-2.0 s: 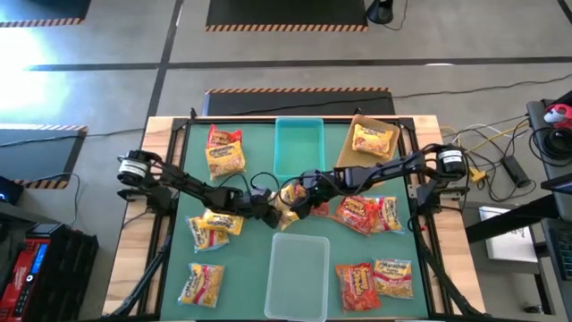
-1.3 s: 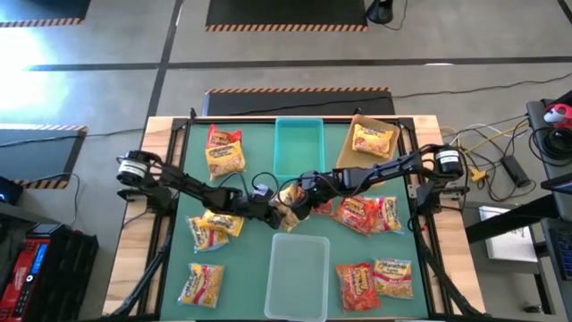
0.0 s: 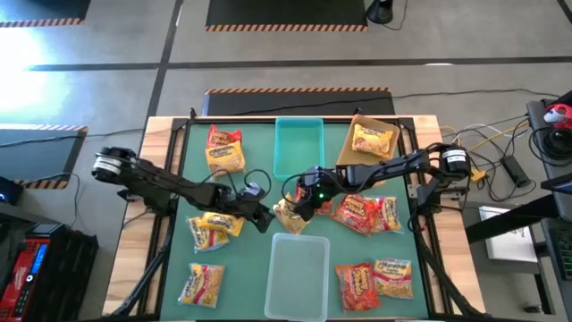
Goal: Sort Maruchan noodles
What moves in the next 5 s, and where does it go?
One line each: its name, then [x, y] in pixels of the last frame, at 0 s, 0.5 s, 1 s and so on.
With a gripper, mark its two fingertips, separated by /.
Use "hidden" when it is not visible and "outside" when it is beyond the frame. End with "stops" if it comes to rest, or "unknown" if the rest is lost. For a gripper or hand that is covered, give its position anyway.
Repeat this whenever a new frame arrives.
yellow ramen packet: [291, 215] [293, 215] [293, 215] [294, 212] [294, 212] [293, 212] [295, 208] [318, 182] [341, 156] [358, 145] [364, 144]
robot's left gripper: [270, 211]/[275, 217] [281, 217]/[285, 223] [282, 215]/[287, 221] [282, 212]/[287, 217] [282, 212]/[288, 217] [284, 218]/[288, 223] [277, 208]/[282, 213] [267, 198]/[272, 202] [263, 192]/[269, 197] [264, 179]/[270, 184] [268, 169]/[274, 174]
robot's right gripper: [294, 211]/[295, 210] [293, 214]/[298, 209] [294, 214]/[299, 209] [295, 216]/[300, 211] [295, 217]/[299, 213] [297, 217]/[298, 216] [296, 212]/[297, 210] [299, 193]/[300, 192] [339, 157]/[341, 156] [365, 155]/[366, 152] [371, 156]/[371, 153]

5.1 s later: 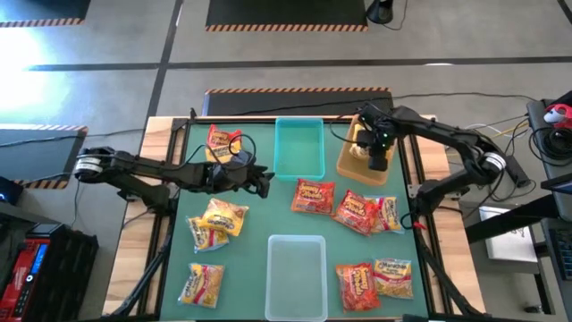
robot's left gripper: [268, 169]/[274, 174] [268, 168]/[274, 173] [267, 168]/[274, 173] [267, 168]/[274, 173] [266, 169]/[272, 174] [268, 175]/[274, 180] [267, 181]/[272, 187] [288, 198]/[293, 202] [301, 205]/[306, 208] [300, 205]/[305, 207] [295, 206]/[299, 208]
robot's right gripper: [371, 155]/[371, 152] [370, 150]/[371, 148] [373, 143]/[374, 137] [372, 134]/[376, 125] [373, 135]/[377, 126] [355, 130]/[362, 124] [334, 164]/[339, 156] [333, 185]/[337, 176] [333, 183]/[337, 174] [326, 179]/[330, 170] [325, 186]/[329, 178]

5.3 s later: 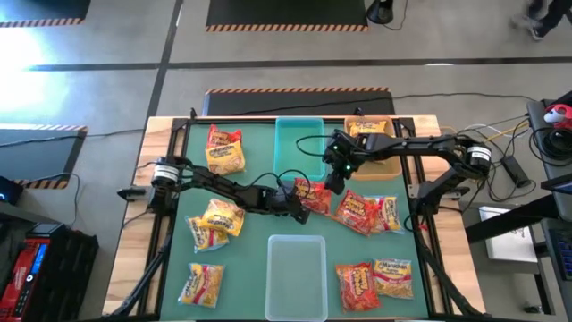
red ramen packet: [313, 197] [313, 197] [313, 197] [312, 196] [307, 192] [302, 186] [298, 158] [301, 134] [298, 125] stops
robot's left gripper: [295, 206]/[299, 208] [294, 206]/[299, 208] [295, 206]/[299, 208] [298, 205]/[303, 207] [295, 207]/[299, 210] [275, 200]/[279, 203] [262, 186]/[267, 189] [262, 173]/[266, 176] [259, 164]/[264, 165] [259, 161]/[264, 163] [284, 166]/[288, 169]
robot's right gripper: [324, 188]/[328, 181] [320, 188]/[325, 182] [319, 196]/[323, 189] [318, 193]/[320, 189] [321, 193]/[321, 193] [311, 189]/[311, 189] [306, 145]/[306, 145] [309, 132]/[309, 132] [305, 119]/[306, 118] [312, 113]/[315, 107] [333, 154]/[335, 150]

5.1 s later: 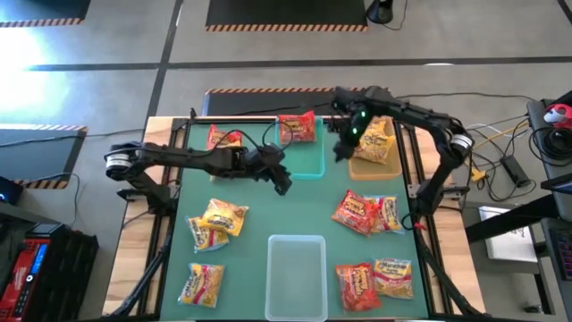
red ramen packet: [356, 212] [356, 212] [356, 212] [357, 213] [353, 211] [348, 209] [346, 209] [349, 209] [347, 210] [338, 197] [315, 163]
robot's left gripper: [287, 170]/[290, 174] [303, 194]/[305, 198] [320, 204]/[323, 207] [344, 222]/[348, 225] [335, 217]/[338, 221] [330, 219]/[334, 223] [331, 219]/[334, 223] [330, 219]/[334, 223] [312, 212]/[315, 217] [282, 206]/[286, 210] [274, 196]/[278, 199]
robot's right gripper: [337, 164]/[338, 161] [357, 203]/[359, 199] [372, 198]/[375, 194] [377, 204]/[380, 200] [364, 210]/[366, 207] [356, 211]/[359, 205] [349, 209]/[354, 202] [348, 213]/[352, 207] [350, 212]/[350, 211] [342, 205]/[342, 204] [317, 151]/[318, 149]

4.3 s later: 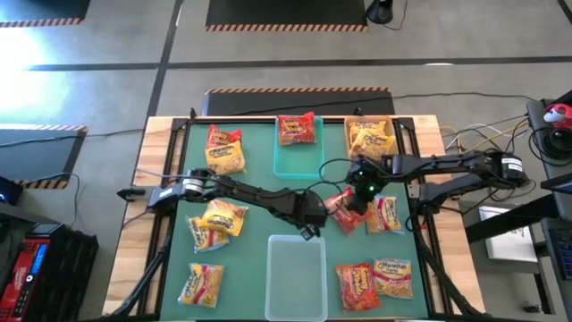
red ramen packet: [347, 210] [324, 177] [302, 143] [296, 136] [297, 140] [298, 145] stops
robot's left gripper: [297, 211]/[300, 215] [271, 198]/[276, 201] [279, 198]/[282, 200] [274, 194]/[276, 196] [279, 187]/[281, 189] [281, 178]/[284, 179] [272, 173]/[275, 174] [244, 167]/[246, 168] [228, 168]/[230, 168] [227, 172]/[229, 171] [234, 185]/[236, 186]
robot's right gripper: [348, 209]/[348, 208] [325, 176]/[326, 175] [304, 137]/[304, 136] [305, 141]/[305, 139] [306, 136]/[307, 131] [309, 130]/[311, 122] [310, 128]/[312, 121] [298, 118]/[302, 113] [276, 123]/[279, 119] [272, 127]/[275, 124] [272, 128]/[275, 124]

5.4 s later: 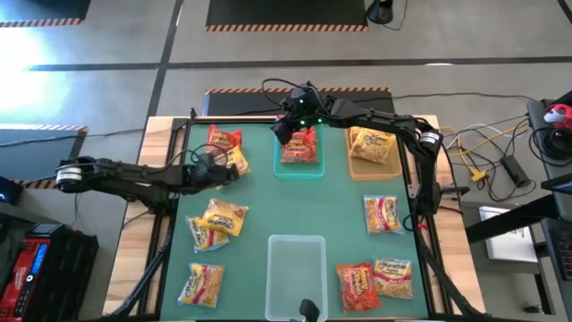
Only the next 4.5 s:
yellow ramen packet: [228, 166] [231, 167] [241, 181] [233, 179] [235, 178] [241, 180] [246, 182] stops
robot's left gripper: [229, 171]/[230, 170] [227, 172]/[228, 172] [233, 190]/[235, 191] [233, 175]/[234, 176] [231, 177]/[233, 176] [245, 180]/[247, 181] [238, 184]/[240, 185] [233, 189]/[235, 190] [233, 192]/[234, 193] [229, 198]/[230, 199]
robot's right gripper: [272, 128]/[275, 124] [272, 128]/[275, 124] [272, 128]/[275, 125] [272, 128]/[275, 124] [272, 128]/[275, 124] [272, 128]/[275, 124] [267, 138]/[270, 134] [258, 153]/[260, 149] [256, 156]/[259, 153] [260, 166]/[262, 162]

